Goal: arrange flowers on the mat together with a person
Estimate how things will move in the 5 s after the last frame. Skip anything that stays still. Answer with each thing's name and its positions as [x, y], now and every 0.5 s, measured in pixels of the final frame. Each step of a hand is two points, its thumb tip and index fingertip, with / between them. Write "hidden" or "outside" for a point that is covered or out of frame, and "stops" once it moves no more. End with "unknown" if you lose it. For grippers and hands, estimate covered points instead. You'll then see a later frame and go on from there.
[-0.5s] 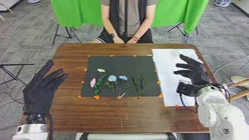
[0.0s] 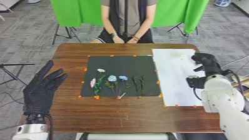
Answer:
pale blue flower head: hidden hidden hidden hidden hidden [155, 69] [147, 73] [139, 75] stops
left robot hand: [67, 75]/[51, 61] [67, 75]/[52, 61] [68, 74]/[53, 60] [68, 74]/[54, 59] [69, 73]/[55, 59] [70, 73]/[56, 59] [70, 73]/[56, 59] [70, 73]/[56, 59] [69, 74]/[54, 60] [65, 76]/[50, 62] [66, 76]/[50, 63]
right robot hand: [194, 70]/[192, 58] [194, 69]/[193, 60] [193, 68]/[194, 63] [181, 67]/[180, 62] [166, 66]/[163, 61] [153, 67]/[149, 62] [146, 71]/[142, 68] [140, 74]/[135, 71] [156, 65]/[150, 54] [174, 66]/[184, 50] [175, 70]/[185, 54]
human hand (with watch) on the left: [123, 41]/[124, 44] [123, 41]/[124, 44] [123, 41]/[124, 44] [123, 41]/[124, 44] [123, 41]/[124, 44] [123, 41]/[124, 44] [123, 41]/[124, 44] [123, 41]/[124, 44] [123, 41]/[124, 44] [127, 42]/[128, 45] [150, 46]/[152, 51]

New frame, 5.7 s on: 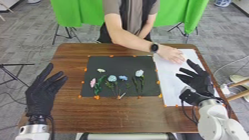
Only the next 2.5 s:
large white flower head: [181, 58] [156, 78] [151, 82] stops
right robot hand: [177, 75]/[188, 60] [177, 74]/[189, 59] [178, 72]/[190, 58] [177, 69]/[188, 54] [174, 64]/[185, 50] [171, 60]/[182, 46]
human hand (with watch) on the left: [182, 53]/[185, 59] [162, 66]/[159, 77] [129, 38]/[129, 46] [114, 24]/[115, 28] [119, 33]/[120, 37] [123, 41]/[124, 44]

